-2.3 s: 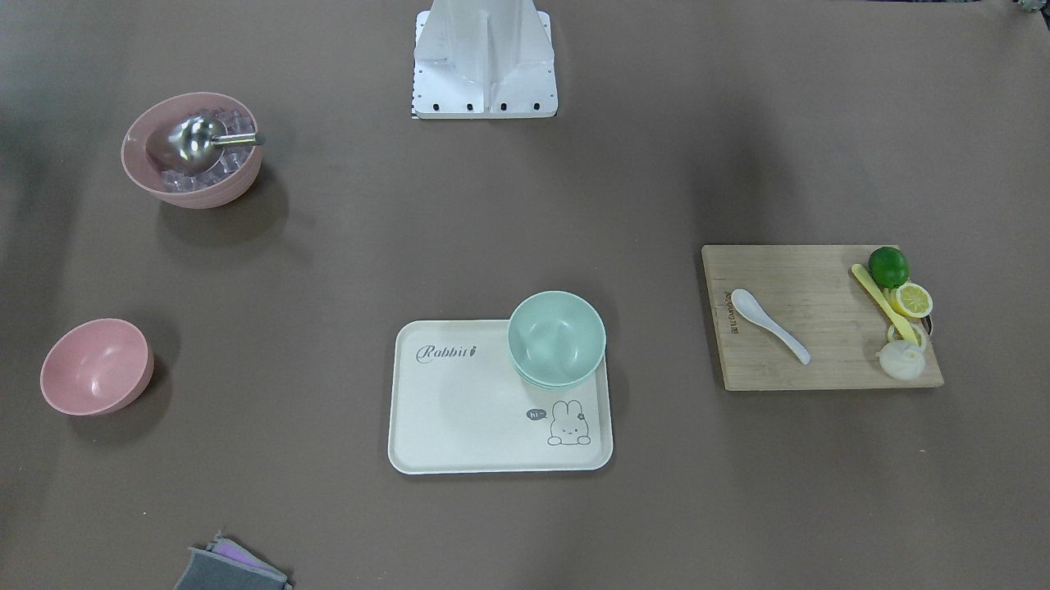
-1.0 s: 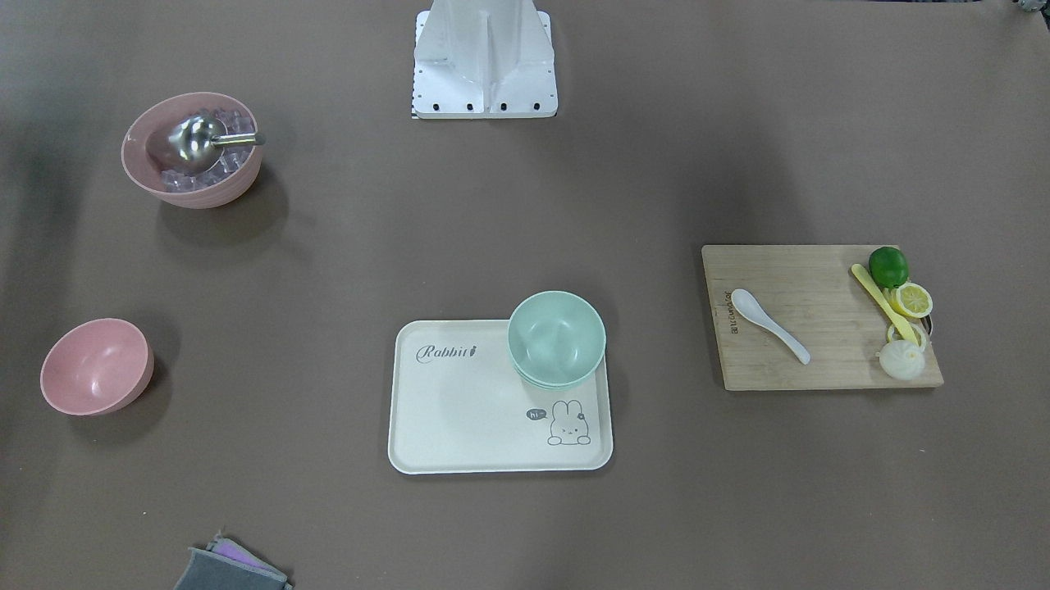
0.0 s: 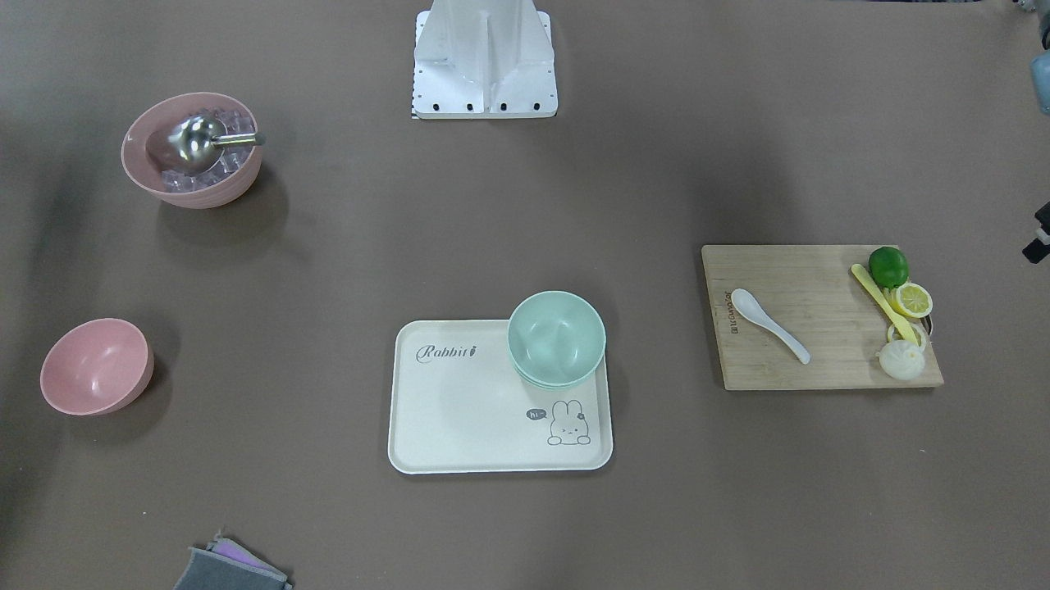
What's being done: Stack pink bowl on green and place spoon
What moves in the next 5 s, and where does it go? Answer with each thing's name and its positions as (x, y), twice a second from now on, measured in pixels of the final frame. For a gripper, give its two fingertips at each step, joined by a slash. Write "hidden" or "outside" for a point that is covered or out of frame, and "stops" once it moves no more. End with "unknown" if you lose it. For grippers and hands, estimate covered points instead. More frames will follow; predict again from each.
small pink bowl: (97, 367) (97, 367) (97, 367) (98, 366) (131, 370) (206, 381) (310, 370) (446, 336) (519, 324) (540, 328) (559, 333)
robot's left gripper: outside/(1037, 259) (1020, 289)/(964, 289) (1004, 290)/(948, 291) (1004, 289)/(947, 290) (1003, 290)/(946, 290) (1002, 290)/(945, 290) (996, 290)/(939, 290) (990, 290)/(933, 289) stops
robot's right gripper: outside (17, 329)/outside (77, 371)/(25, 375) (78, 376)/(58, 377) (68, 375)/(66, 375) (117, 405)/(114, 406) (301, 389)/(298, 390) (454, 334)/(451, 334) (513, 327)/(510, 327) (517, 334)/(514, 335) (516, 336)/(513, 336)

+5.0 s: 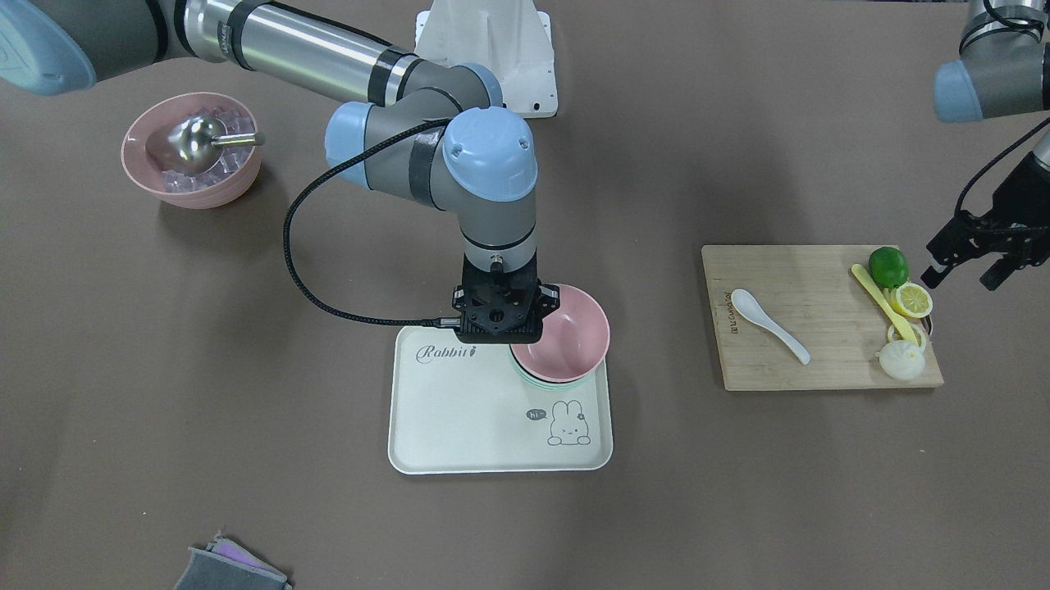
white soup spoon: (768, 325) (768, 325) (768, 325) (768, 325) (768, 325) (768, 325) (768, 326) (768, 326) (768, 326) (756, 325) (730, 321)
robot's left gripper: (985, 287)/(929, 285) (985, 287)/(928, 285) (983, 287)/(927, 285) (983, 286)/(928, 286) (919, 282)/(875, 294) (836, 291)/(796, 313) (803, 321)/(763, 346) (788, 334)/(767, 347) (785, 334)/(768, 344) (781, 335)/(770, 342) (760, 331)/(752, 335)
robot's right gripper: (516, 337)/(513, 337) (519, 332)/(516, 332) (518, 339)/(515, 339) (530, 348)/(491, 348) (408, 389)/(338, 389) (208, 426)/(128, 433) (17, 416)/outside outside outside outside outside

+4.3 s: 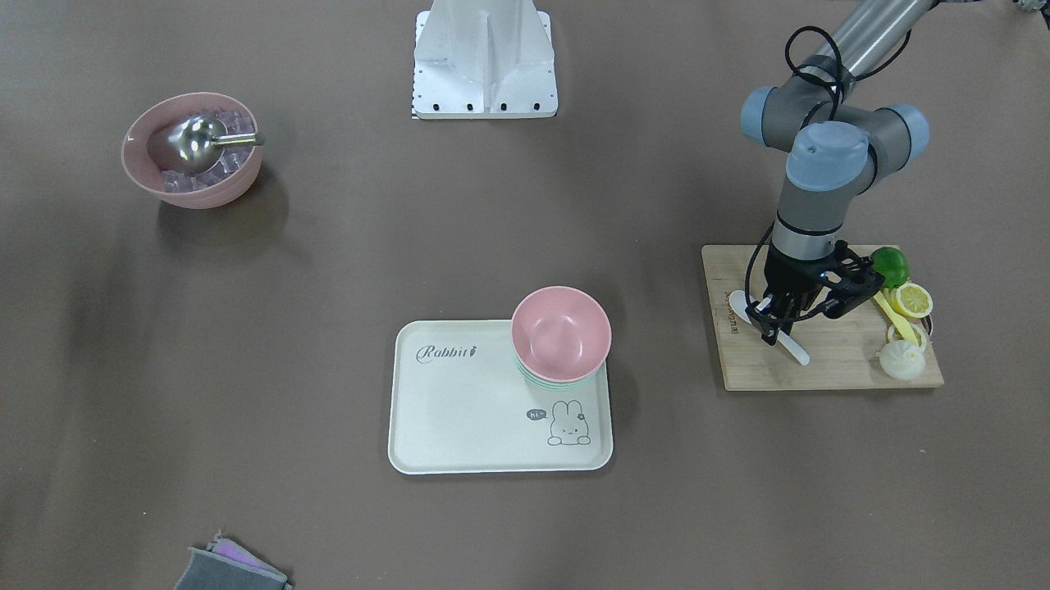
white soup spoon: (768, 326) (741, 323) (714, 321) (664, 339) (619, 354) (602, 353) (585, 351) (574, 351) stops
robot's left gripper: (783, 333)/(768, 343) (774, 335)/(767, 339) (729, 333)/(721, 338) (660, 357)/(652, 362) (605, 359)/(597, 364) (582, 344)/(573, 349) (586, 338)/(565, 350) (656, 298)/(596, 318) (849, 286)/(774, 287) outside/(993, 242) outside

